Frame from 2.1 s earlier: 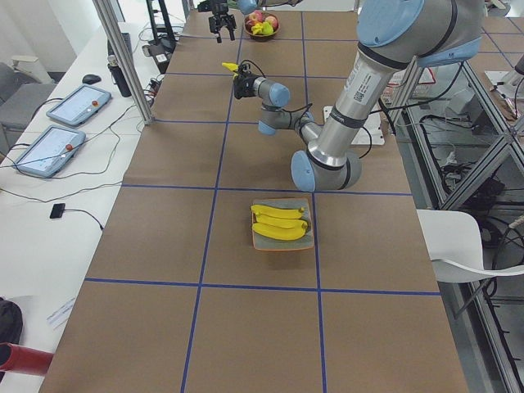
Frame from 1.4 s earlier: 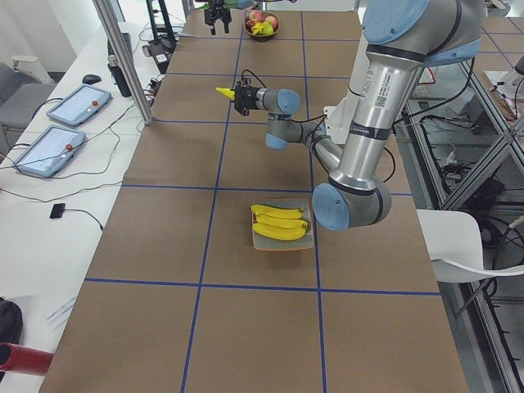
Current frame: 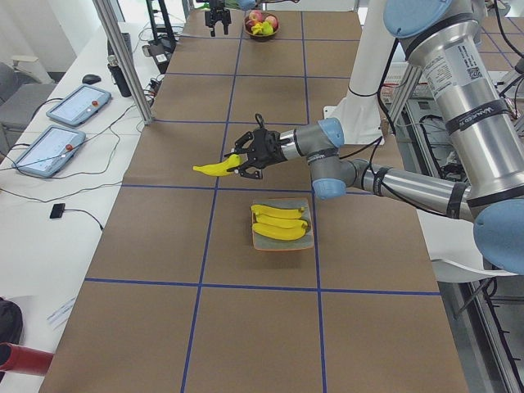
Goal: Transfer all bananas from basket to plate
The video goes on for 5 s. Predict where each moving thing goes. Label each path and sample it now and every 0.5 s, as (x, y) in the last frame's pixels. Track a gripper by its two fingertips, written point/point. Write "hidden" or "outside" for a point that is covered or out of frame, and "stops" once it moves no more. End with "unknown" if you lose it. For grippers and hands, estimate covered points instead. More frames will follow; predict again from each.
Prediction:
yellow banana: (219, 168) (229, 172) (239, 176) (244, 178) (247, 179) (251, 182) (256, 187) (260, 192) (263, 193) (266, 192) (268, 188)
robot's left gripper: (228, 176)/(226, 163) (236, 180)/(233, 169) (252, 176)/(251, 165) (261, 171)/(260, 160) (259, 178)/(259, 167) (263, 184)/(262, 173) (266, 191)/(266, 181) (270, 194)/(270, 184) (274, 194)/(274, 184) stops

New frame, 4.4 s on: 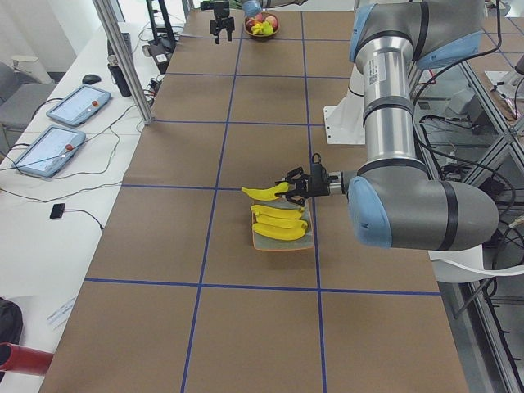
yellow banana: (266, 192) (268, 189) (270, 185) (273, 176) (277, 187) (281, 192) (285, 195) (288, 198) (290, 201) (292, 205) (293, 212)
robot's left gripper: (275, 194)/(275, 184) (277, 193)/(277, 183) (280, 186)/(279, 176) (282, 183)/(281, 172) (287, 199)/(284, 189) (291, 197)/(288, 188) (293, 216)/(290, 208) (294, 221)/(291, 213) (297, 218)/(294, 211) (297, 225)/(293, 218) (298, 236)/(292, 230)
robot's right gripper: (220, 46)/(231, 44) (221, 47)/(232, 44) (221, 48)/(232, 45) (222, 51)/(233, 48) (223, 55)/(234, 51) (224, 55)/(234, 51) (224, 57)/(235, 52) (226, 59)/(236, 54) (227, 60)/(236, 55) stops

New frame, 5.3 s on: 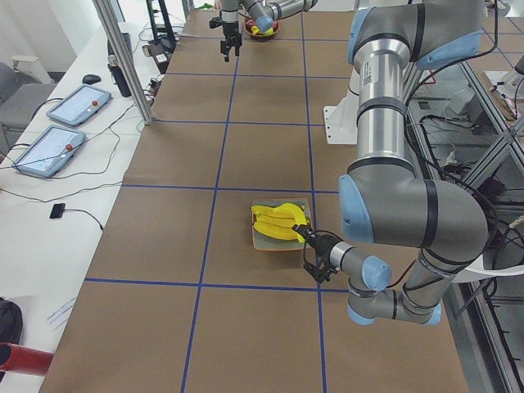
yellow banana: (294, 216) (294, 215) (294, 215) (293, 216) (289, 219) (282, 224) (277, 228) stops
robot's left gripper: (299, 233)/(294, 227) (299, 231)/(293, 225) (296, 232)/(291, 226) (296, 233)/(291, 227) (298, 234)/(291, 225) (302, 237)/(290, 223) (301, 227)/(289, 212) (300, 207)/(289, 192) (291, 163)/(281, 145) (268, 134)/(257, 114) (229, 103)/(218, 81)

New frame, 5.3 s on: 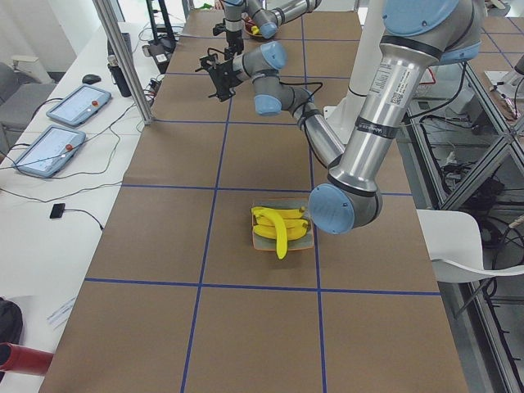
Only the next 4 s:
robot's left gripper: (210, 96)/(198, 73) (173, 109)/(165, 84) (149, 151)/(152, 130) (157, 208)/(166, 187) (183, 253)/(194, 229) (200, 269)/(210, 243) (212, 269)/(219, 241) (216, 274)/(221, 245) (216, 276)/(221, 246)
robot's right gripper: (232, 69)/(240, 62) (228, 61)/(234, 53) (225, 48)/(230, 39) (228, 38)/(232, 29) (236, 24)/(239, 16) (242, 14)/(243, 7) (243, 8)/(246, 2) stops

